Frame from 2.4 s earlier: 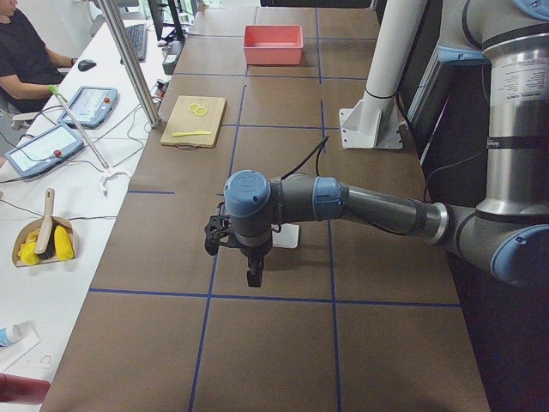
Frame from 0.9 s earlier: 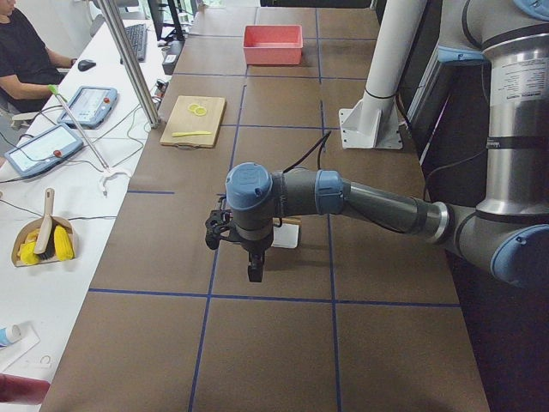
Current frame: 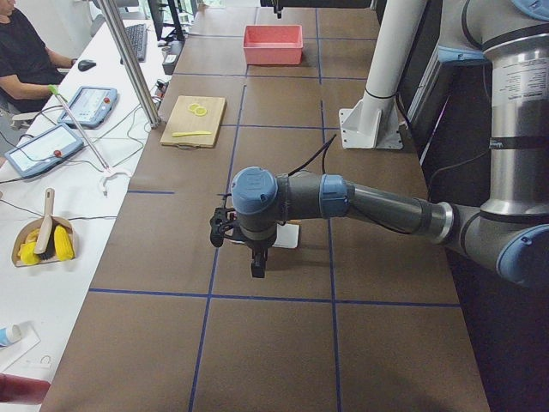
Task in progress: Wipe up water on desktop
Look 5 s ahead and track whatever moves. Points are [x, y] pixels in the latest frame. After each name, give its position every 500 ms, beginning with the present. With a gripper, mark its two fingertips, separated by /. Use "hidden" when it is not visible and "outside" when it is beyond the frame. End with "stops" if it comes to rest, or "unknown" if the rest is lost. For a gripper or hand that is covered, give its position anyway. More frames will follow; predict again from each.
pink cloth: hidden hidden hidden [250, 220] [250, 220] [251, 218] [252, 206] [255, 171] [257, 135] [260, 106] [265, 98]
robot's left gripper: [261, 271]/[265, 239] [255, 246]/[260, 218] [255, 230]/[259, 204] [249, 223]/[253, 201] [247, 220]/[250, 204] [248, 216]/[249, 209] [248, 209]/[248, 208] [240, 169]/[240, 167] [249, 117]/[249, 116] [261, 95]/[261, 94] [267, 85]/[266, 84]
robot's right gripper: [281, 18]/[277, 14] [281, 19]/[277, 14] [281, 19]/[277, 14] [281, 19]/[278, 15] [281, 20]/[278, 15] [281, 20]/[278, 15] [281, 20]/[277, 15] [279, 28]/[275, 24] [277, 45]/[273, 42] [280, 66]/[274, 62] [281, 74]/[273, 69]

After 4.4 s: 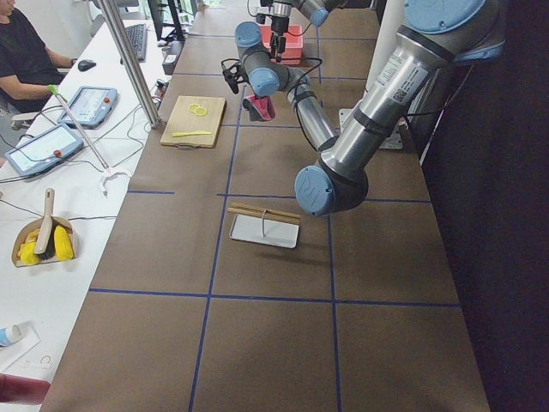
pink cloth: [259, 107] [264, 100] [268, 92] [271, 90] [273, 89] [275, 88] [278, 88] [280, 87] hidden hidden hidden
robot's left gripper: [259, 97]/[259, 97] [266, 86]/[266, 85] [269, 81]/[269, 80] [271, 78]/[270, 77] [273, 77]/[273, 76] [274, 76]/[273, 75] [274, 77]/[271, 73] [261, 84]/[250, 66] [248, 101]/[237, 81] [246, 116]/[234, 96] [243, 124]/[232, 104]
robot's right gripper: [279, 62]/[274, 59] [281, 73]/[274, 68] [284, 78]/[273, 72] [286, 81]/[276, 75] [284, 82]/[276, 77] [281, 82]/[276, 78] [280, 81]/[279, 81] [286, 81]/[286, 80] [293, 91]/[293, 90] [289, 107]/[289, 106] [282, 91]/[282, 90]

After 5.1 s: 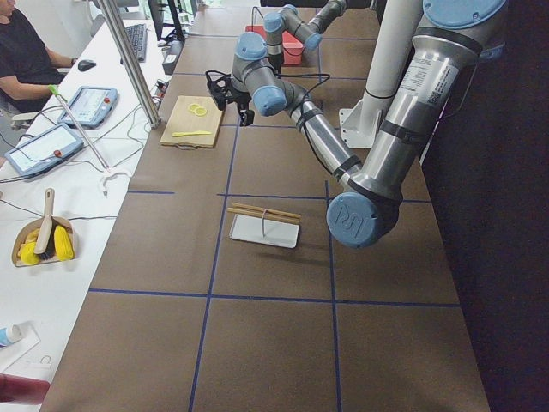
pink cloth: hidden hidden [292, 110] [291, 109] [289, 108] [288, 107] [286, 111] [283, 100] [277, 70] [275, 47] [275, 44]
robot's left gripper: [242, 125]/[231, 105] [240, 143]/[231, 121] [236, 173]/[231, 149] [236, 207]/[237, 181] [239, 232]/[244, 205] [243, 246]/[248, 218] [243, 256]/[248, 228] stops
robot's right gripper: [281, 86]/[281, 86] [282, 81]/[281, 81] [286, 104]/[286, 103] [282, 111]/[282, 110] [275, 85]/[275, 85] [284, 94]/[284, 94] [285, 117]/[285, 117] [281, 97]/[281, 96] [274, 65]/[274, 65] [272, 29]/[272, 28] [275, 21]/[275, 21]

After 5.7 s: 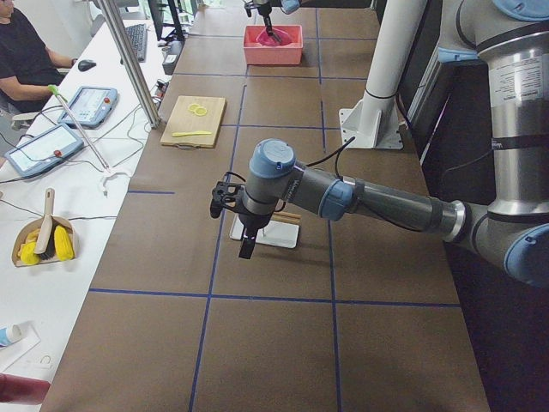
robot's left gripper: [243, 256]/[249, 227] [244, 257]/[249, 228] [252, 271]/[259, 242] [267, 286]/[271, 255] [264, 288]/[268, 258] [263, 290]/[267, 259] [267, 293]/[270, 262] [267, 296]/[270, 265] stops
robot's right gripper: [272, 35]/[271, 34] [268, 24]/[266, 18] [264, 4]/outside outside [275, 0]/outside stops

